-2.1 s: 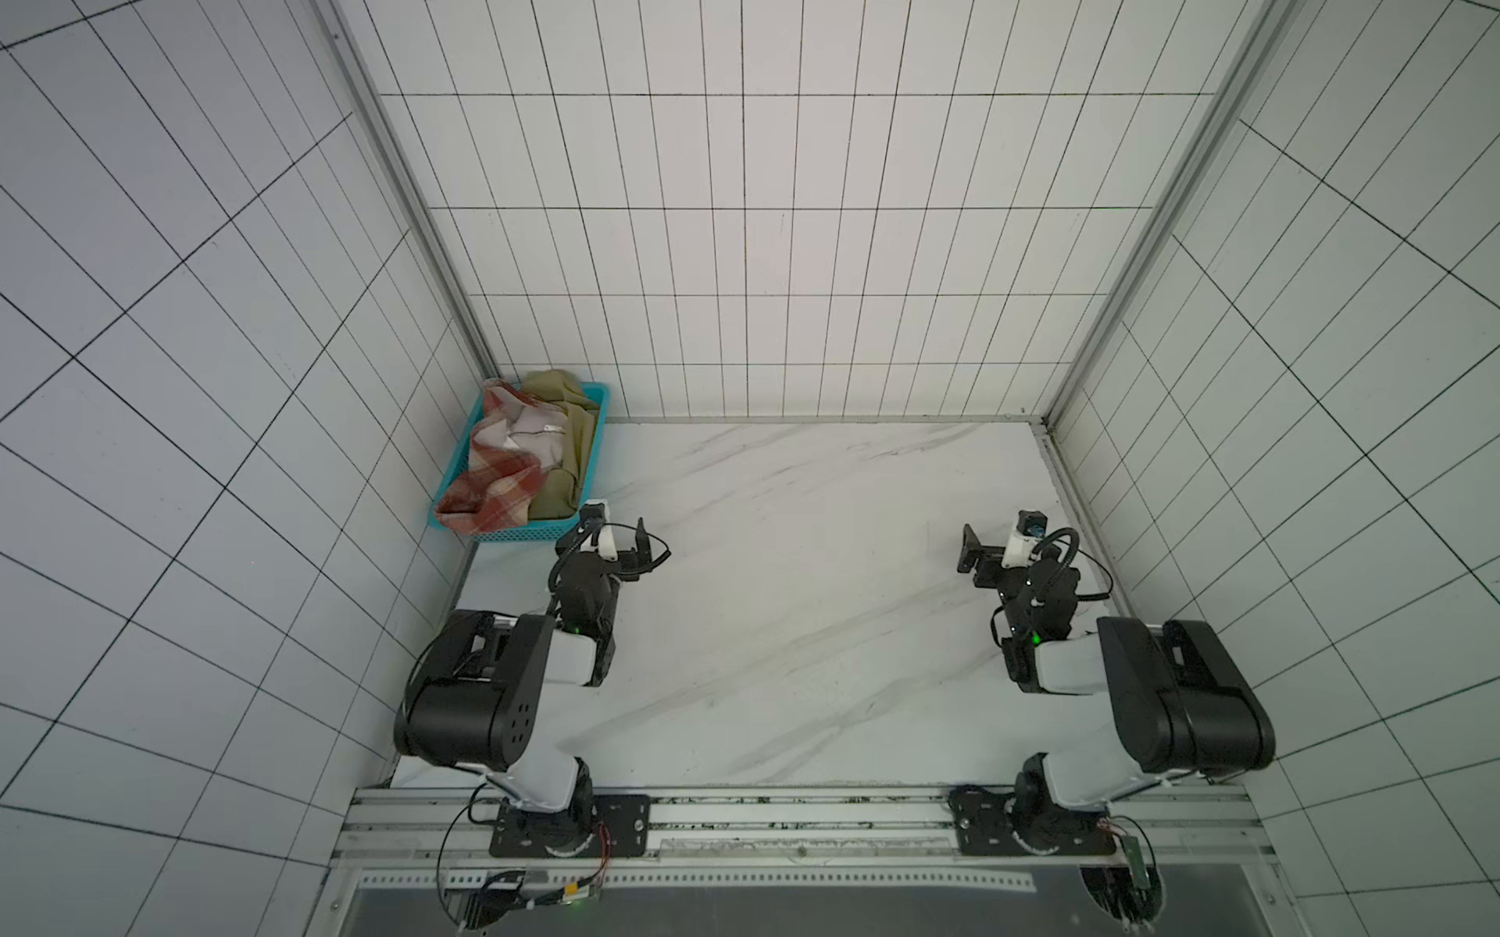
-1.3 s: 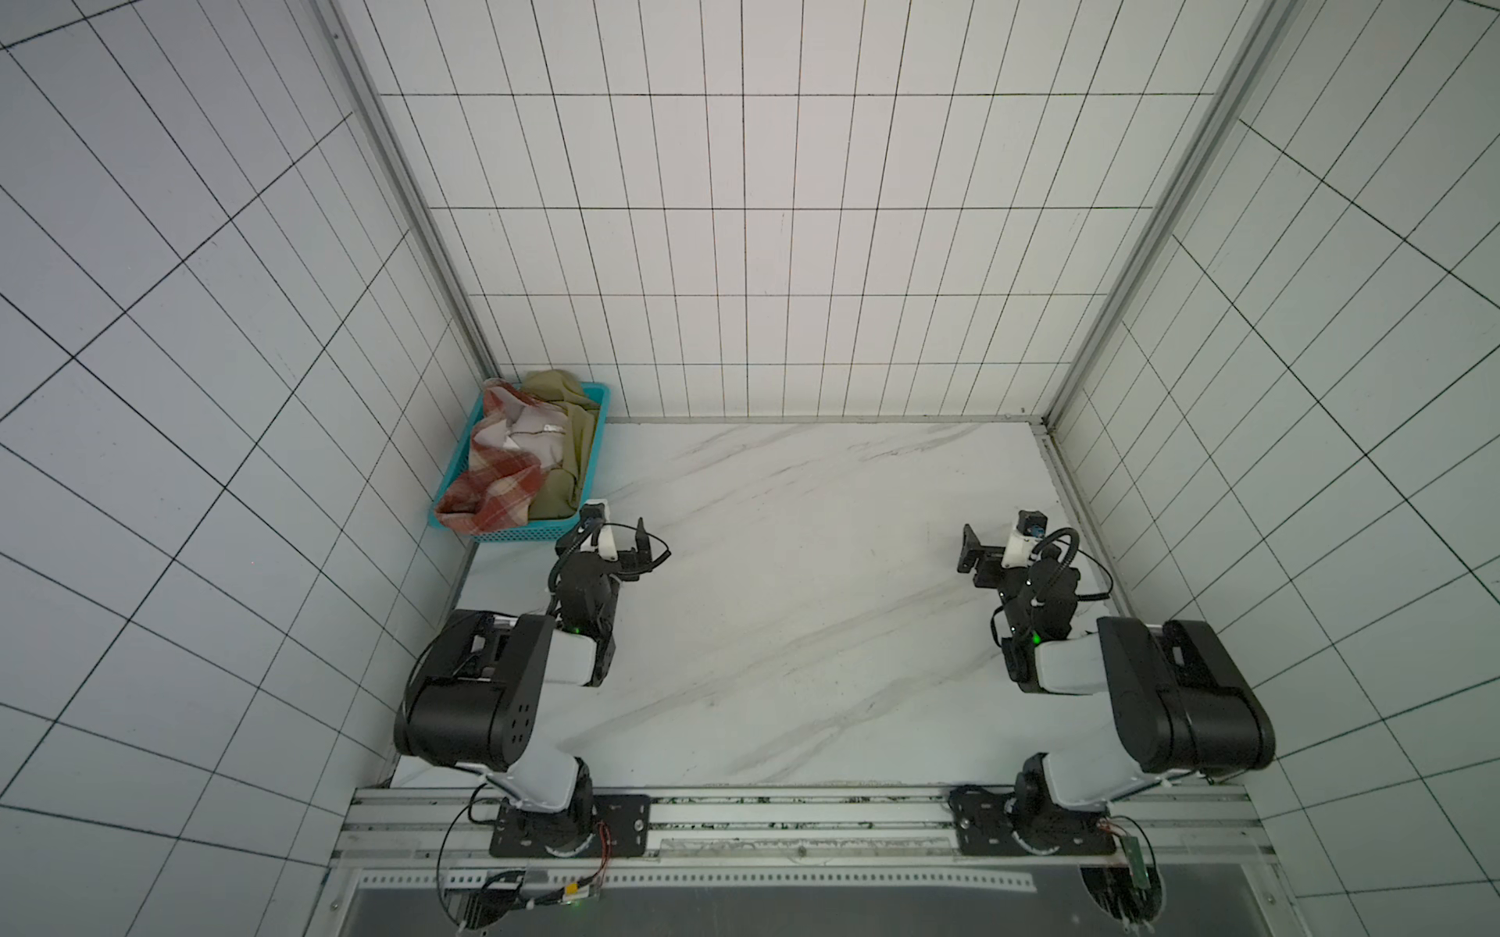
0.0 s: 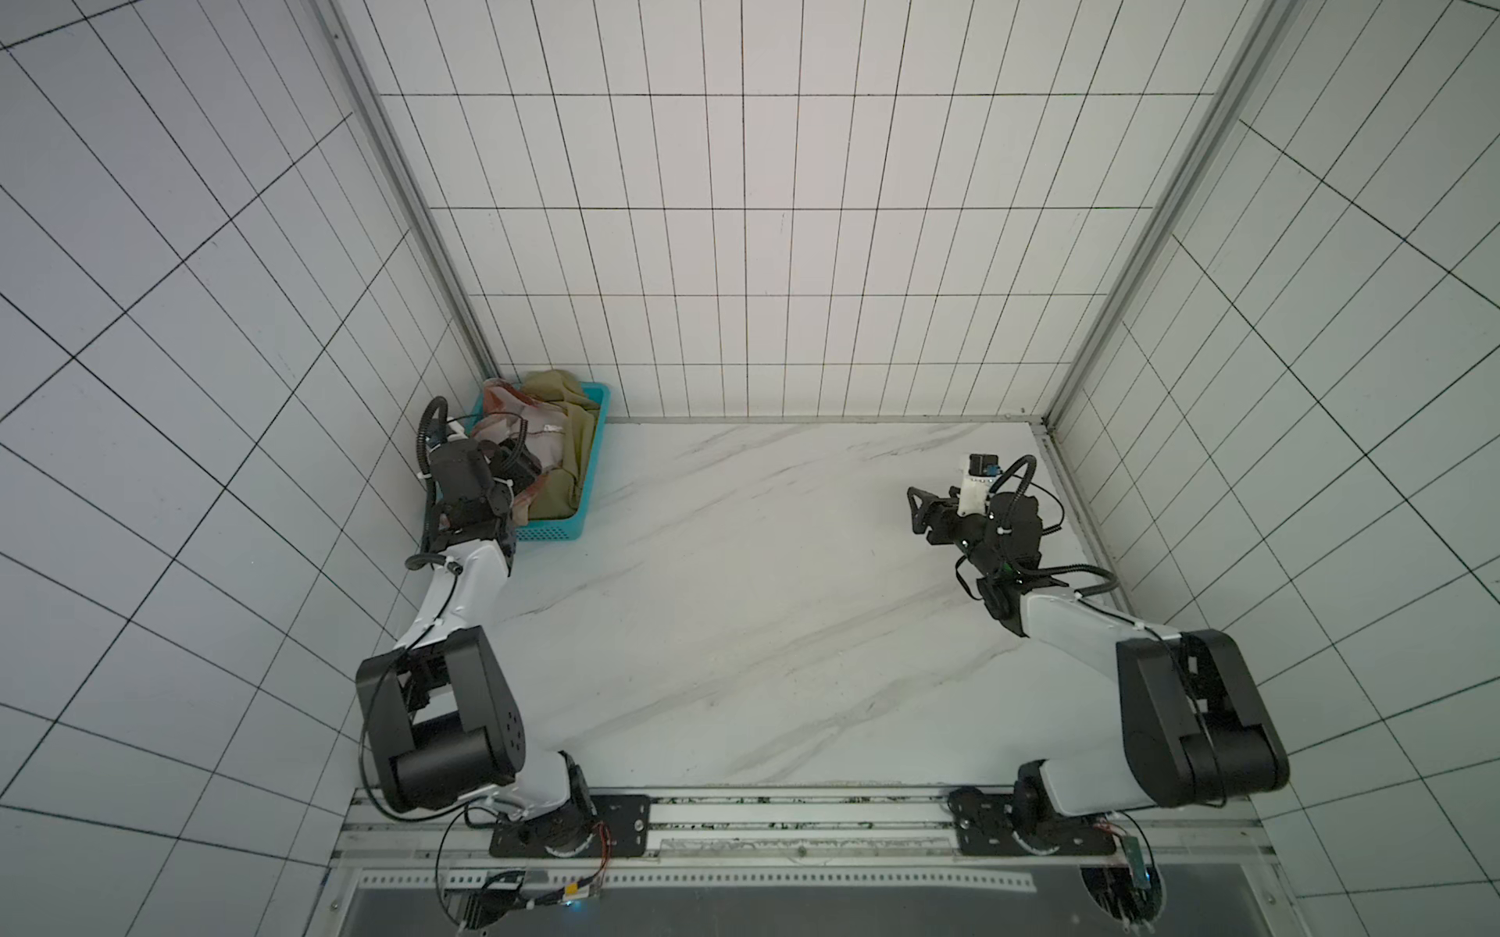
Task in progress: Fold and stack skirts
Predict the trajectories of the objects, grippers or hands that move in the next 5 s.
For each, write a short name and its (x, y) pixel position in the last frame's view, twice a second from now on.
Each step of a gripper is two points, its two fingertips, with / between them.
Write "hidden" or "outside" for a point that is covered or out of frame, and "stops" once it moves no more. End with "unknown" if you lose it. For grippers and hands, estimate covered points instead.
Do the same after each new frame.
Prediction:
red plaid skirt: (502, 461) (502, 461) (502, 461) (502, 461) (502, 461) (497, 448) (502, 423) (523, 396) (598, 413) (696, 479) (790, 560)
robot's left gripper: (490, 467)/(522, 442) (503, 486)/(533, 462) (524, 482)/(563, 464) (506, 479)/(538, 467) (520, 478)/(521, 477) (486, 412)/(487, 411) (448, 291)/(449, 291) (465, 231)/(466, 230) (537, 199)/(538, 199) (709, 352)/(710, 352) (837, 450)/(837, 450)
robot's right gripper: (910, 490)/(950, 490) (893, 486)/(929, 485) (890, 486)/(925, 485) (887, 489)/(923, 488) (886, 491)/(921, 490) (889, 483)/(924, 482) (892, 473)/(926, 472) (893, 467)/(926, 466) (898, 457)/(931, 456) (928, 469)/(965, 469) (938, 510)/(977, 513)

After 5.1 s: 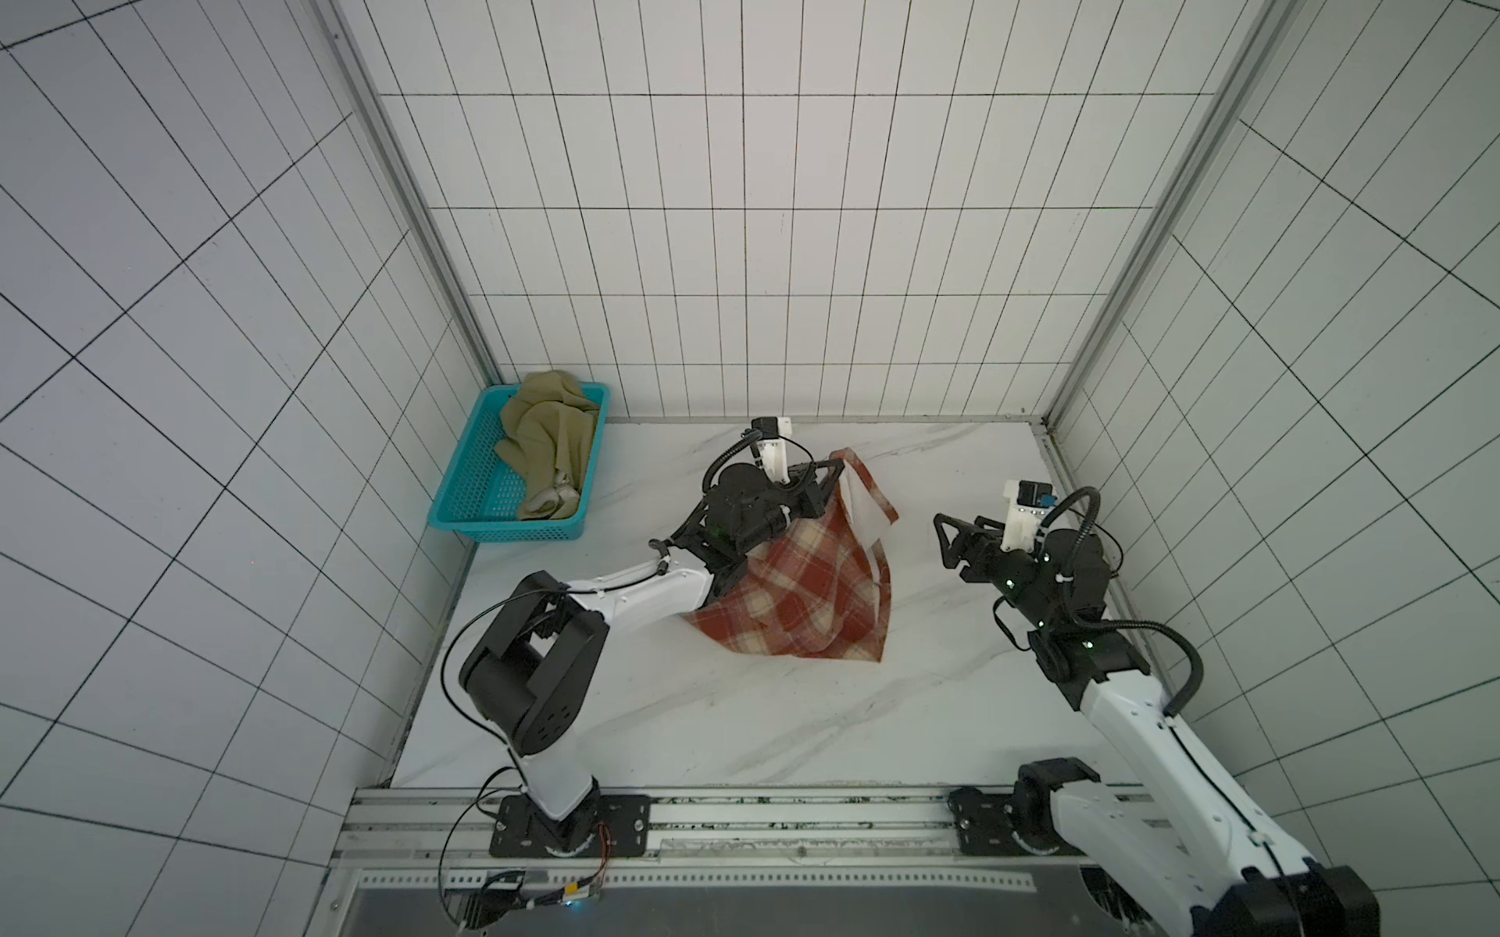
red plaid skirt: (809, 576) (792, 581) (792, 581) (792, 581) (792, 580) (772, 559) (758, 543) (765, 546) (800, 573) stops
robot's left gripper: (841, 461)/(842, 461) (728, 467)/(749, 461) (688, 612)/(713, 601) (672, 629)/(695, 615) (689, 609)/(690, 608) (667, 546)/(667, 545) (647, 482)/(648, 482) (677, 427)/(677, 427) (757, 473)/(772, 467) (716, 561)/(740, 554) (788, 641)/(820, 638)
robot's right gripper: (935, 516)/(974, 519) (902, 558)/(936, 558) (852, 610)/(883, 605) (857, 642)/(889, 640) (865, 647)/(870, 647) (875, 601)/(878, 601) (889, 537)/(891, 536) (895, 534)/(897, 533) (910, 552)/(913, 552) (901, 539)/(923, 542) (930, 528)/(960, 536)

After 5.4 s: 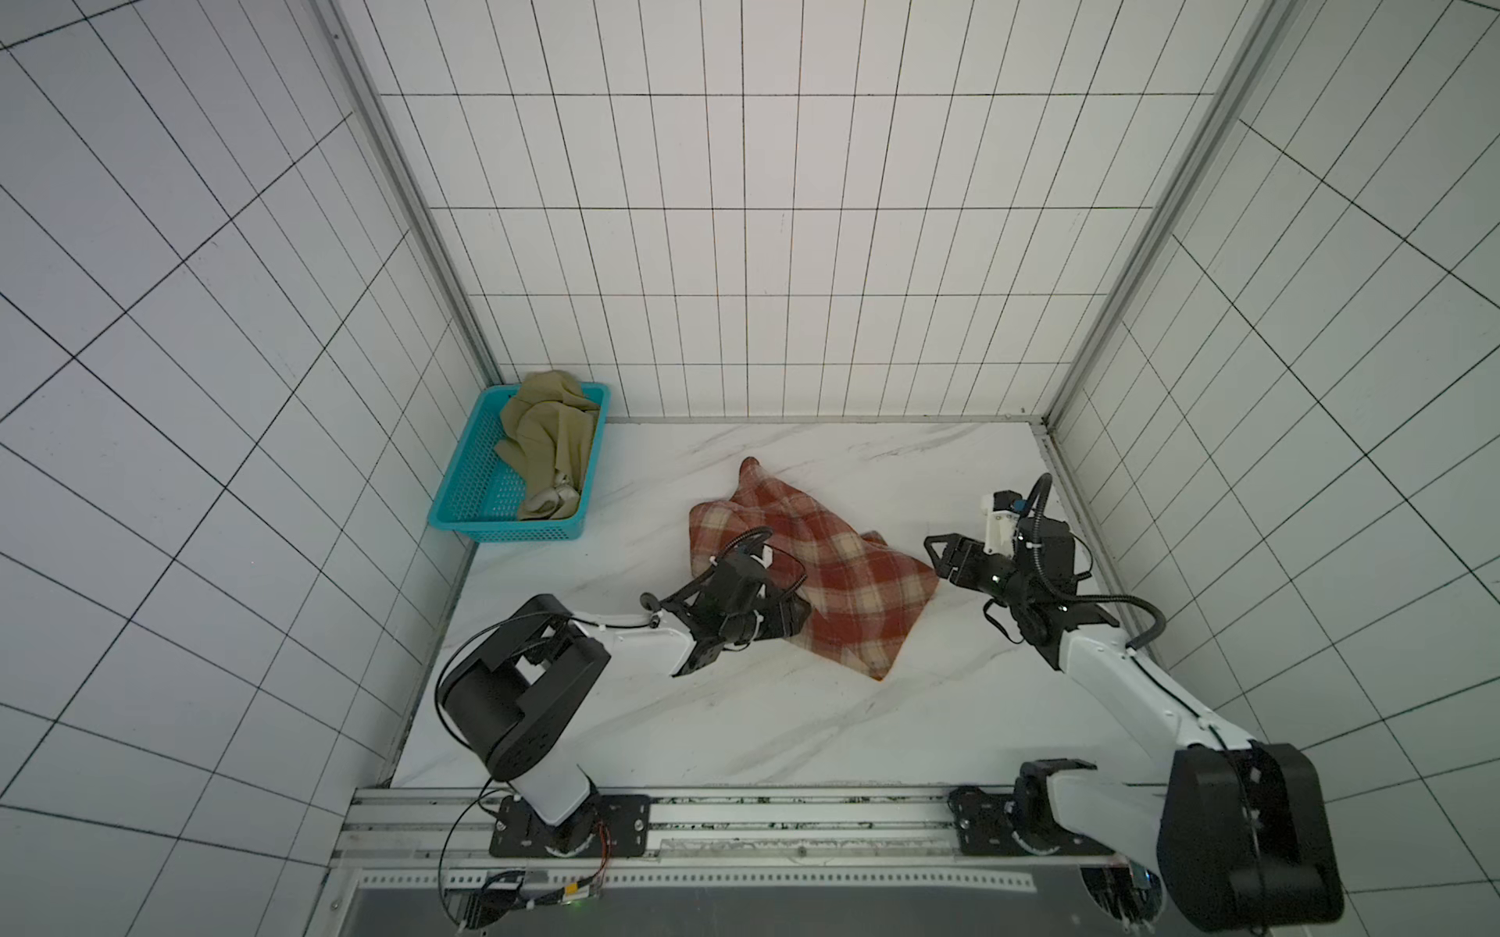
red plaid skirt: (811, 567) (791, 562) (771, 558) (759, 555) (758, 554) (757, 552) (757, 550) (755, 536) (755, 529) stops
robot's left gripper: (781, 613)/(810, 609) (736, 591)/(759, 584) (703, 554)/(727, 546) (721, 620)/(751, 617) (718, 688)/(747, 686) (733, 677)/(760, 676) (741, 675)/(771, 674) (748, 675)/(780, 679) (753, 617)/(786, 619) (745, 592)/(750, 592) (767, 618)/(813, 636)
robot's right gripper: (925, 540)/(954, 548) (871, 581)/(898, 584) (797, 617)/(822, 613) (833, 602)/(862, 598) (856, 627)/(875, 626) (848, 621)/(871, 620) (854, 606)/(857, 606) (849, 542)/(852, 542) (849, 530)/(852, 529) (857, 513)/(859, 513) (863, 508)/(865, 508)

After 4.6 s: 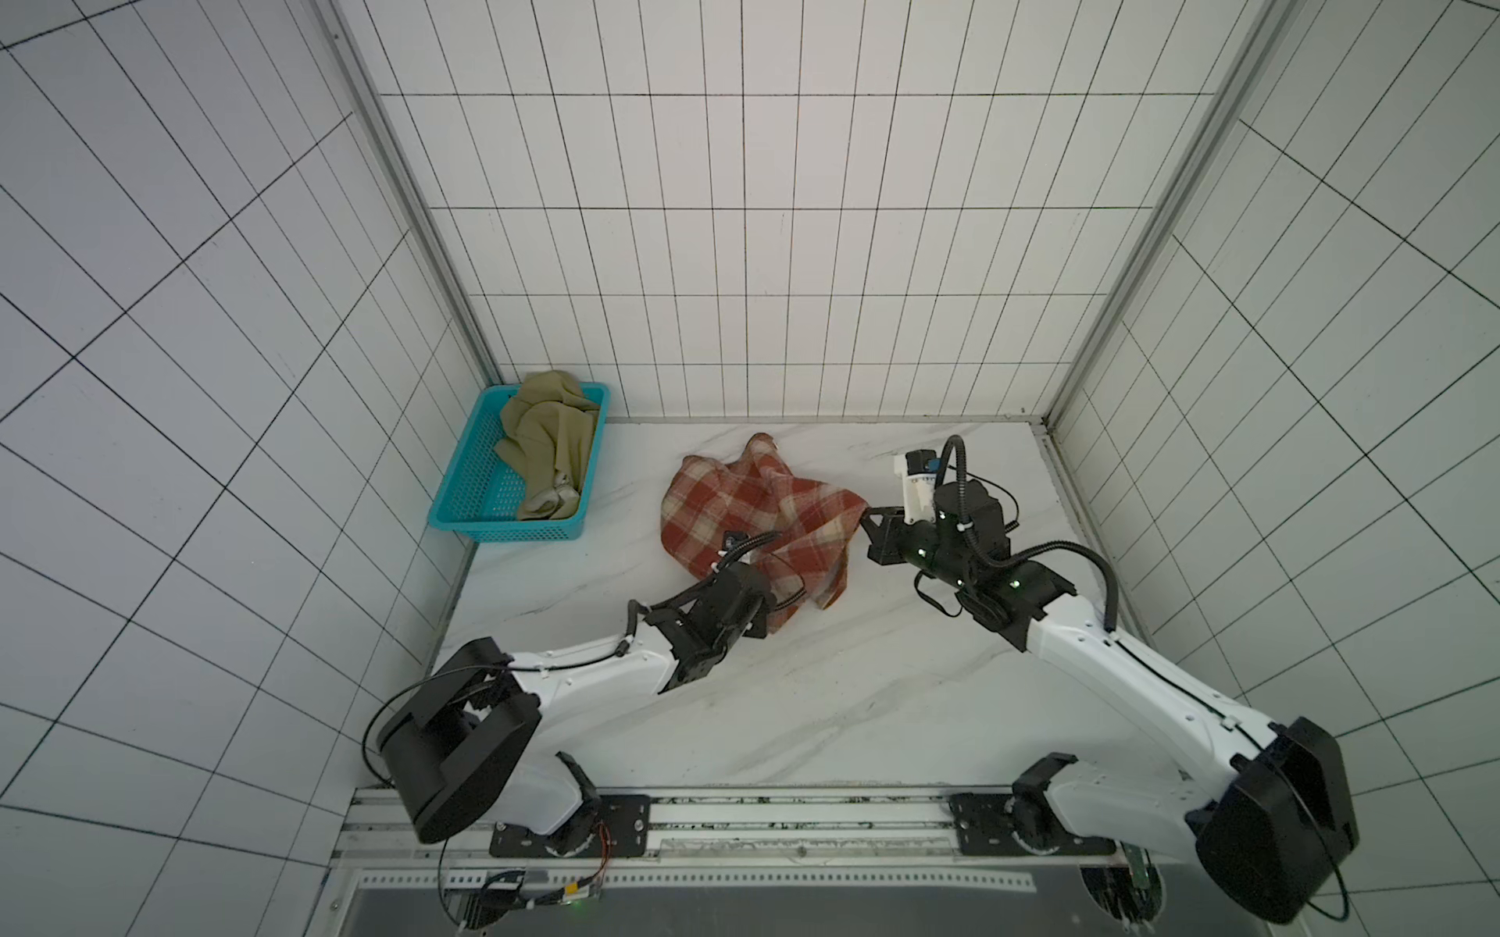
red plaid skirt: (757, 527) (759, 524) (765, 523) (790, 524) (792, 521) (794, 518) (816, 522) (843, 528) (881, 559) (895, 586) (895, 586)
robot's left gripper: (740, 590)/(762, 593) (769, 609)/(816, 626) (780, 584)/(784, 585) (740, 549)/(770, 555) (813, 584)/(866, 611) (813, 568)/(836, 576) (756, 536)/(757, 536) (735, 487)/(762, 491) (733, 535)/(768, 537) (768, 483)/(805, 483) (768, 475)/(802, 471)
robot's right gripper: (860, 512)/(863, 512) (862, 509)/(864, 509) (868, 505)/(870, 505) (899, 491)/(901, 491) (893, 489)/(895, 490) (892, 484)/(894, 485) (906, 480)/(907, 481) (933, 447)/(935, 448) (952, 486)/(981, 491) (926, 488)/(961, 500) (908, 448)/(937, 458)

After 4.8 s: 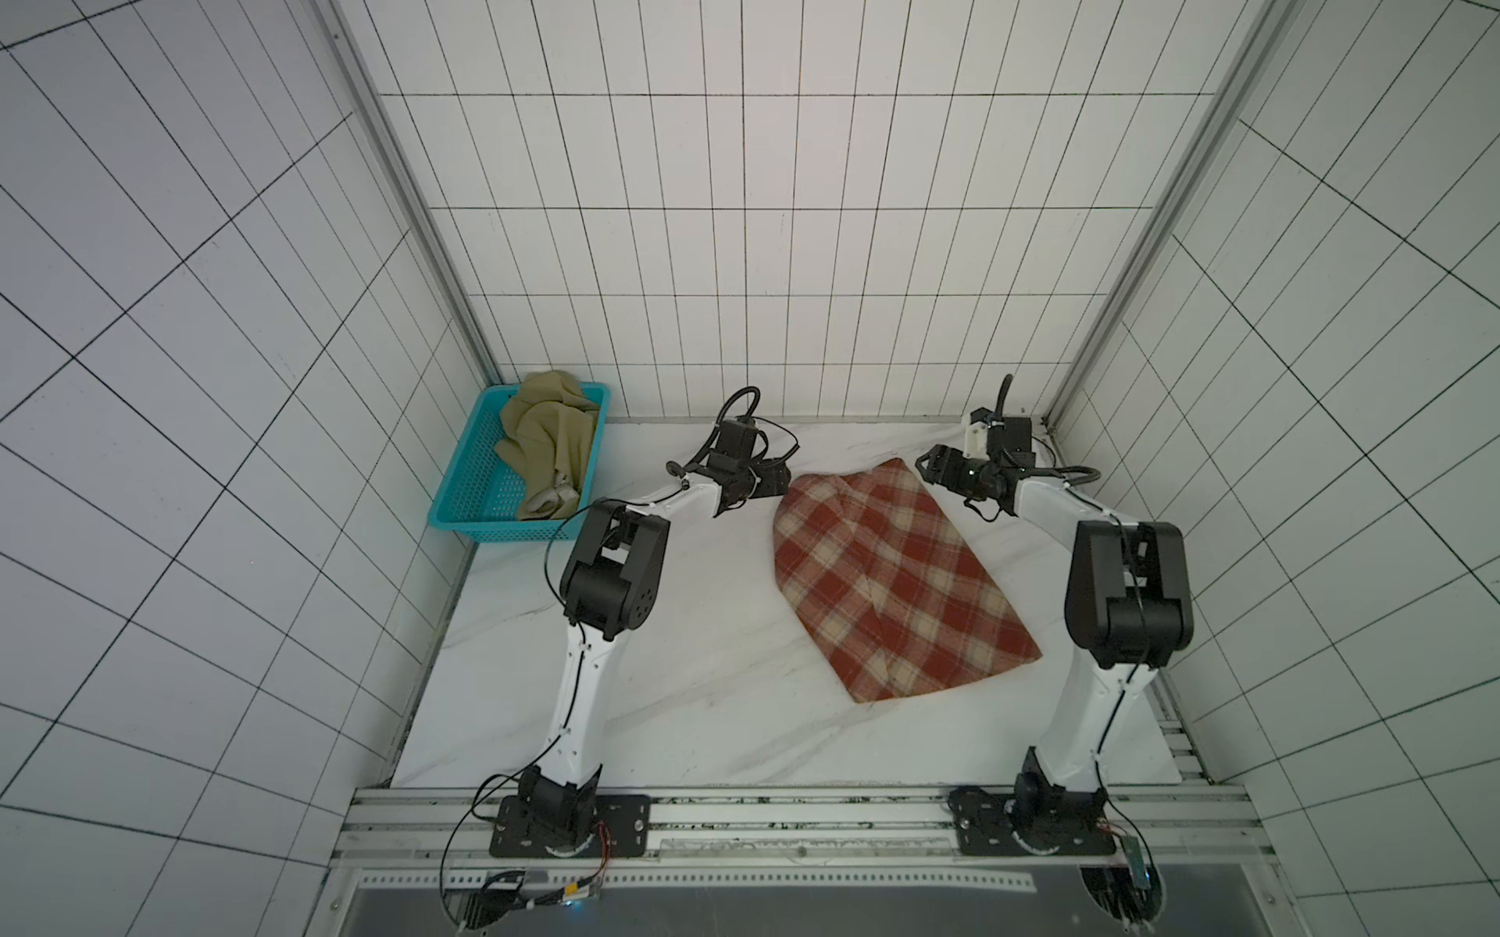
red plaid skirt: (895, 586) (895, 586) (891, 574) (878, 561) (829, 546) (792, 586) (787, 597) (773, 583) stops
robot's left gripper: (759, 481)/(794, 477) (782, 488)/(813, 482) (806, 489)/(819, 486) (799, 437)/(800, 437) (752, 352)/(753, 352) (705, 587)/(727, 588) (684, 600)/(720, 596) (701, 598)/(727, 594) (717, 524)/(740, 520) (685, 547)/(717, 539) (686, 573)/(717, 564)
robot's right gripper: (918, 462)/(949, 474) (897, 455)/(923, 465) (893, 463)/(906, 468) (904, 403)/(906, 403) (919, 337)/(921, 336) (874, 569)/(893, 562) (871, 578)/(894, 578) (858, 571)/(874, 575) (868, 499)/(891, 506) (825, 527)/(852, 527) (795, 547)/(821, 542)

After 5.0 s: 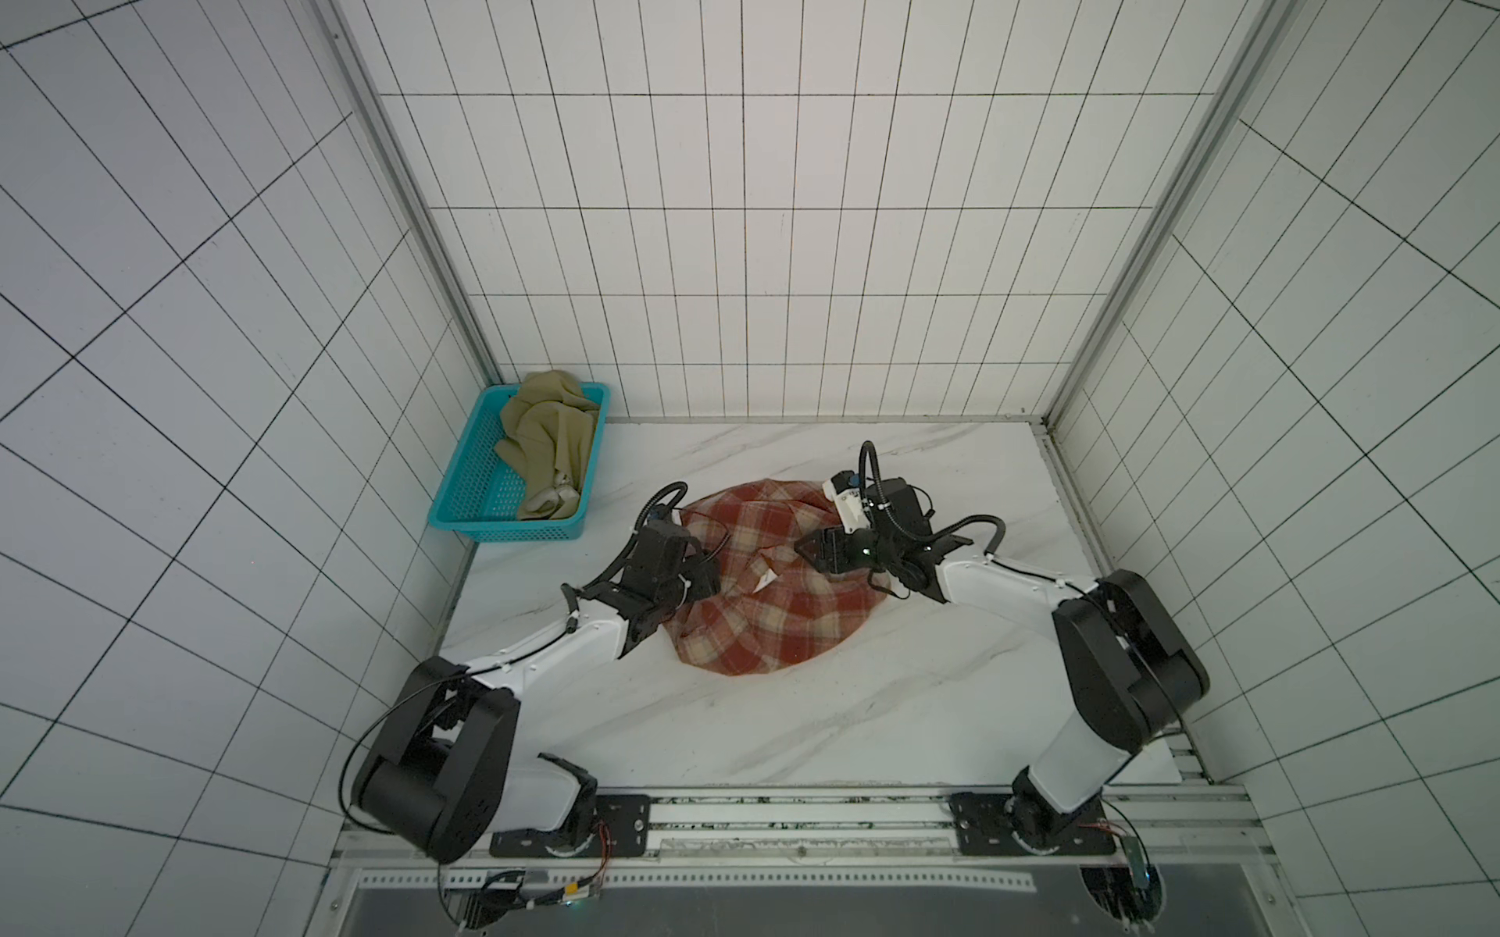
robot's left gripper: (686, 573)/(717, 564) (682, 558)/(711, 547) (701, 529)/(727, 519) (711, 504)/(736, 494) (727, 480)/(753, 473) (697, 513)/(723, 503) (706, 582)/(735, 575) (710, 621)/(729, 618) (708, 627)/(726, 624) (705, 619)/(726, 616) (706, 598)/(735, 595)
robot's right gripper: (795, 547)/(821, 542) (793, 572)/(817, 565) (813, 556)/(815, 555) (823, 632)/(827, 628) (815, 632)/(843, 614) (784, 606)/(813, 586) (778, 614)/(807, 594) (785, 610)/(806, 596) (794, 641)/(817, 629) (800, 652)/(823, 640) (802, 664)/(822, 654)

